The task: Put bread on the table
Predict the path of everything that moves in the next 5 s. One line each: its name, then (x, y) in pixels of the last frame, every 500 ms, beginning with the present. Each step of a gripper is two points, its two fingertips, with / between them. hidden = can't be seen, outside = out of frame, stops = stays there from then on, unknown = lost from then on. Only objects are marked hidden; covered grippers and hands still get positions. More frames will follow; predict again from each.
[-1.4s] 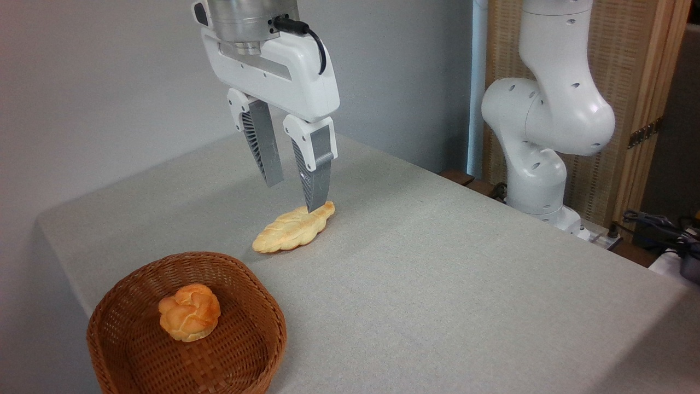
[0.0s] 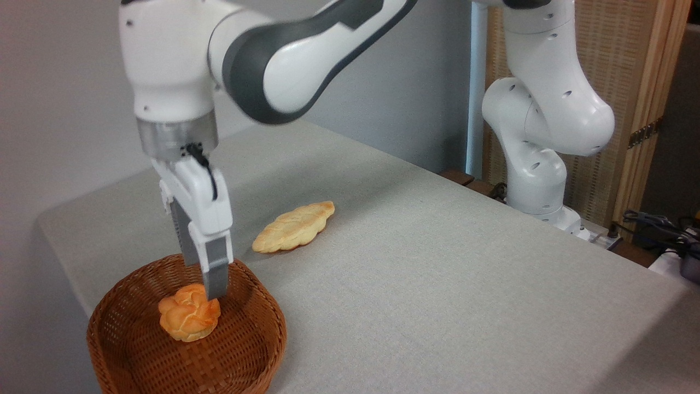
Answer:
round orange bread roll: (189, 312) (189, 312) (189, 312) (189, 312) (191, 315) (192, 318) (189, 317) (223, 262) (288, 247) (317, 267) (320, 279)
robot gripper: (191, 264)/(217, 298) (183, 281)/(203, 314) (182, 284)/(203, 317) (180, 297)/(200, 327) (184, 303)/(199, 327) (189, 310)/(198, 327) (188, 311)/(194, 324) (222, 252)/(228, 264) (285, 238)/(294, 249) (310, 256)/(325, 270) (308, 262)/(331, 281)

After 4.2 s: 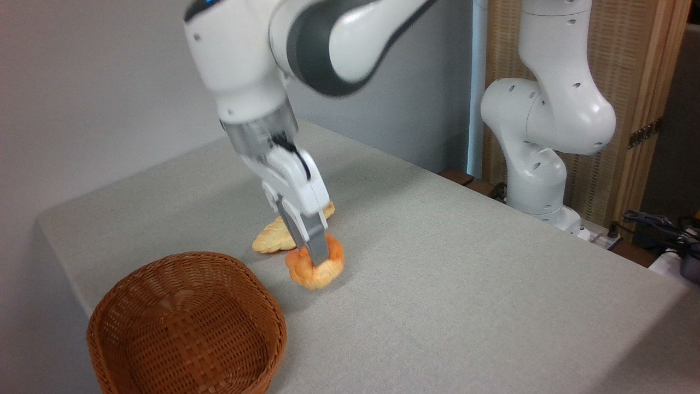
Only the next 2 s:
round orange bread roll: (315, 260) (318, 272) (321, 279) stops
robot gripper: (312, 253)/(320, 264) (310, 258)/(327, 275) (300, 247)/(325, 268) (278, 211)/(310, 234) (256, 175)/(294, 200)

